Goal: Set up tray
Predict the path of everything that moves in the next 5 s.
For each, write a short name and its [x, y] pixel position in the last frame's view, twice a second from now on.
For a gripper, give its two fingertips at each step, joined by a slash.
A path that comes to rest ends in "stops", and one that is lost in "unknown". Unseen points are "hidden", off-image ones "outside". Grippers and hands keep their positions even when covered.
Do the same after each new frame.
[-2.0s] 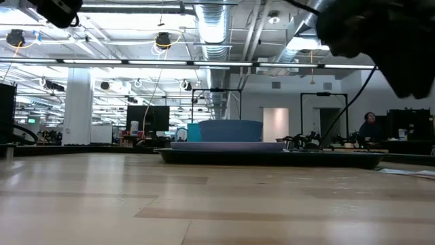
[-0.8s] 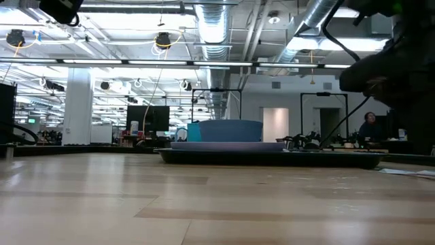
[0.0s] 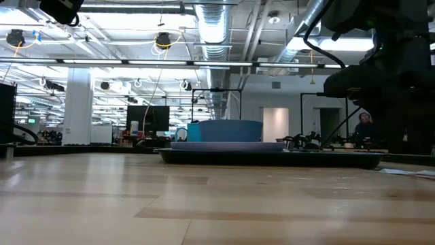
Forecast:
robot's right gripper: [397, 153]/[419, 154] [392, 153]/[428, 154] [394, 166]/[430, 168] [392, 172]/[429, 176] [415, 189]/outside [415, 186]/outside [419, 185]/outside [420, 185]/outside [419, 185]/outside [420, 185]/[432, 185] [424, 185]/[426, 185]

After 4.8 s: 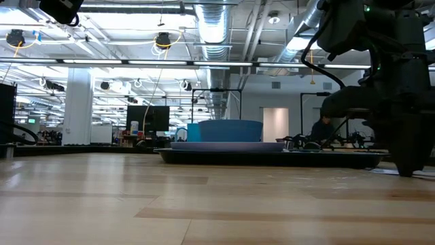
knife with green and white handle: [415, 174] [413, 174] [415, 169] [411, 162] [402, 150] [390, 135] [355, 134] [339, 140] [339, 151] hidden hidden
robot's right gripper: [423, 185]/[425, 185] [422, 181]/[423, 181] [431, 165]/[431, 165] outside [401, 142]/[401, 142] [373, 130]/[373, 130] [339, 127]/[339, 127] [331, 131]/[331, 131] [324, 152]/[324, 152] [324, 153]/[324, 153] [325, 155]/[325, 155]

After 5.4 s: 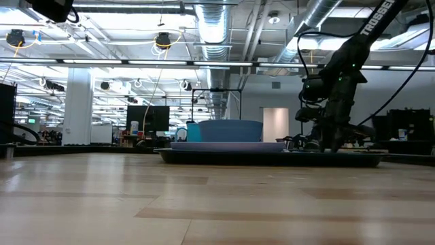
knife with green and white handle: hidden hidden hidden hidden hidden hidden [337, 143] [336, 147] [334, 151] hidden hidden
robot's right gripper: [322, 154]/[330, 157] [340, 156]/[351, 159] [340, 158]/[350, 160] [342, 160]/[348, 160] [341, 160]/[343, 160] [340, 155]/[340, 155] [326, 143]/[327, 143] [327, 147]/[328, 147] [326, 150]/[326, 150] [324, 151]/[324, 151] [325, 159]/[326, 159]

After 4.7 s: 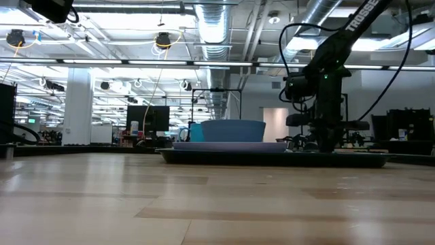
robot's left gripper: outside outside outside outside outside [101, 22]/[90, 14] [95, 72]/[86, 65] [96, 74]/[89, 68] [94, 73]/[85, 67] stops
robot's right gripper: [325, 158]/[326, 158] [323, 159]/[326, 159] [321, 158]/[328, 159] [321, 158]/[328, 159] [329, 139]/[336, 139] [333, 86]/[336, 88] [335, 64]/[334, 70] [336, 88]/[332, 92] [361, 102]/[353, 105] stops

